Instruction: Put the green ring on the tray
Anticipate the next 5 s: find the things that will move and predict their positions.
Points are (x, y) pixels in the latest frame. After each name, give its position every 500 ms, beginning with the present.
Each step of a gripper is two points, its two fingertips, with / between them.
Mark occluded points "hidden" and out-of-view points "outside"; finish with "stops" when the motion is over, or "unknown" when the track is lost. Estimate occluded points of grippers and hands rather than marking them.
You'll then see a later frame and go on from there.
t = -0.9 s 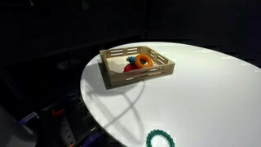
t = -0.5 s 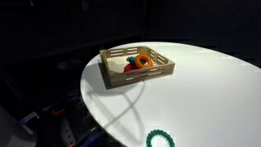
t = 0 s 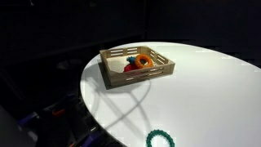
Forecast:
gripper: (92, 7)/outside (111, 14)/(98, 7) (126, 36)/(114, 26) (139, 62)/(126, 48) (147, 82)/(132, 63) (148, 85)/(133, 65) (155, 110)/(140, 83) (157, 128)/(144, 99) (164, 137)/(148, 108) (169, 141)/(153, 112) outside/(151, 118)

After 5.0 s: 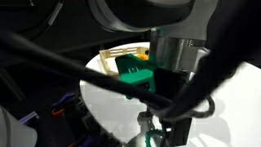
green ring: (160, 141) (160, 141) (159, 135) (158, 120) (156, 94) (160, 84) (160, 81) (156, 68) (153, 63) stops
gripper: outside/(151, 118) (158, 138)/(151, 119) (157, 128)/(155, 123) (155, 117)/(154, 113) (153, 90)/(152, 87) (157, 78)/(156, 76) (157, 79)/(156, 77) (153, 69)/(152, 67) (145, 49)/(143, 47) (147, 43)/(139, 36) (151, 29)/(139, 23)

